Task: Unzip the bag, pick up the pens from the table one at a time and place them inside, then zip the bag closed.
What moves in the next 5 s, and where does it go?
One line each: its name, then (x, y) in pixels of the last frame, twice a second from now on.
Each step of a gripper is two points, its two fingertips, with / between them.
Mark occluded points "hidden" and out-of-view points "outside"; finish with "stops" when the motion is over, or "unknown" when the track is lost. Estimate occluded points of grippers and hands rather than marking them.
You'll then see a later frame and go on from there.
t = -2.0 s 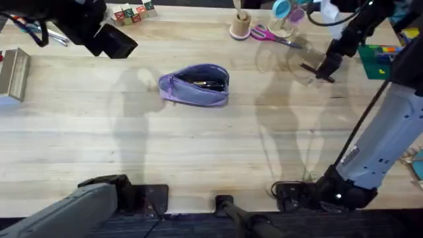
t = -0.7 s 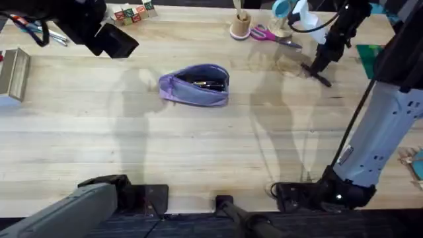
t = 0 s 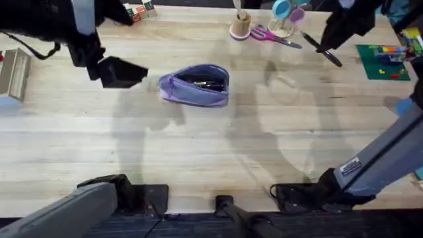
black pen: (322, 50) (280, 54) (250, 57) (227, 64) (214, 75) (205, 83) stops
robot's left gripper: (134, 24)/(148, 65) (131, 36)/(138, 75) (109, 35)/(120, 74) (106, 34)/(118, 73) (105, 35)/(116, 75) (105, 36)/(116, 75) (105, 36)/(116, 75) (105, 36)/(116, 75) (121, 35)/(132, 75) (126, 36)/(138, 76) (129, 68)/(146, 101)
robot's right gripper: (319, 49)/(319, 49) (277, 52)/(277, 52) (249, 68)/(249, 68) (224, 60)/(224, 60) (215, 75)/(215, 74) (198, 81)/(198, 81) (196, 92)/(193, 72) (201, 100)/(197, 74) (214, 83)/(210, 51) (221, 86)/(216, 54) (230, 76)/(225, 40)

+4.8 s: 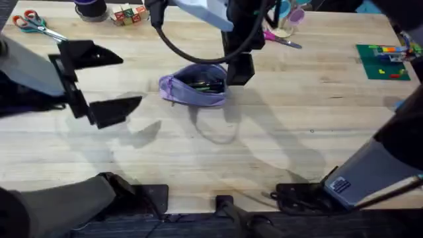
robot's left gripper: (122, 60)/(139, 93) (131, 71)/(149, 102) (133, 74)/(151, 105) stops
robot's right gripper: (227, 78)/(223, 43) (228, 75)/(226, 39) (185, 82)/(209, 61) (158, 62)/(199, 66) (154, 62)/(195, 78) (155, 60)/(196, 77) (159, 74)/(195, 86) (162, 73)/(195, 85) (161, 76)/(193, 88) (158, 76)/(191, 90) (162, 82)/(186, 92)

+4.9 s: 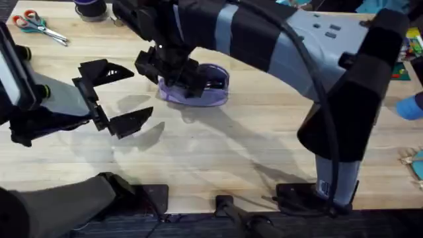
robot's left gripper: (133, 74)/(151, 105) (133, 74)/(151, 105) (133, 74)/(151, 105) (133, 74)/(151, 105) (133, 74)/(151, 105) (126, 63)/(146, 96) (141, 46)/(157, 79) (155, 60)/(167, 85) (166, 70)/(169, 77) (168, 74)/(168, 74) (170, 74)/(170, 74)
robot's right gripper: (160, 81)/(188, 93) (175, 88)/(176, 89) (180, 87)/(180, 87) (182, 71)/(182, 71) (181, 70)/(181, 70) (181, 70)/(181, 70) (181, 70)/(181, 70) (181, 70)/(181, 70) (181, 70)/(181, 70) (183, 70)/(183, 70) (211, 62)/(211, 62)

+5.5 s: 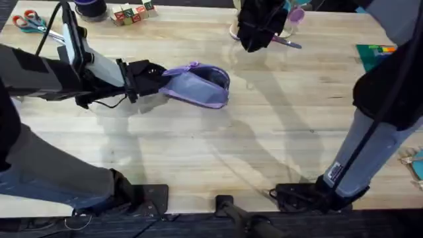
robot's right gripper: (249, 48)/(250, 48) (230, 42)/(242, 45) (180, 31)/(215, 38) (172, 28)/(207, 43) (177, 31)/(210, 53) (180, 28)/(214, 49) (182, 31)/(214, 51) (182, 47)/(210, 62) (183, 53)/(207, 65) (189, 61)/(201, 67) (195, 66)/(195, 66)

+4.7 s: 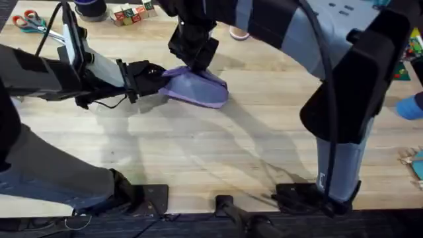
robot's right gripper: (194, 66)/(195, 66) (196, 66)/(196, 66) (196, 60)/(197, 60) (196, 51)/(197, 51) (203, 57)/(203, 57) (242, 59)/(242, 59) (252, 72)/(252, 72) (249, 85)/(249, 85) (249, 75)/(268, 85) (248, 52)/(282, 57) (240, 59)/(275, 50)

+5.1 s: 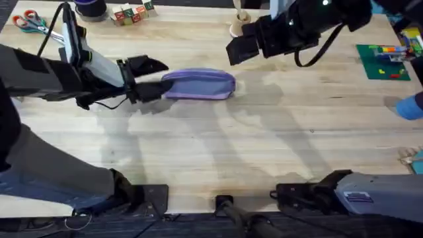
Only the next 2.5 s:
robot's left gripper: (168, 70)/(172, 78) (165, 61)/(175, 86) (153, 39)/(169, 69) (149, 81)/(173, 105) (143, 97)/(170, 117) (108, 83)/(146, 93)
robot's right gripper: (240, 59)/(275, 50) (240, 60)/(275, 50) (249, 80)/(282, 64) stops

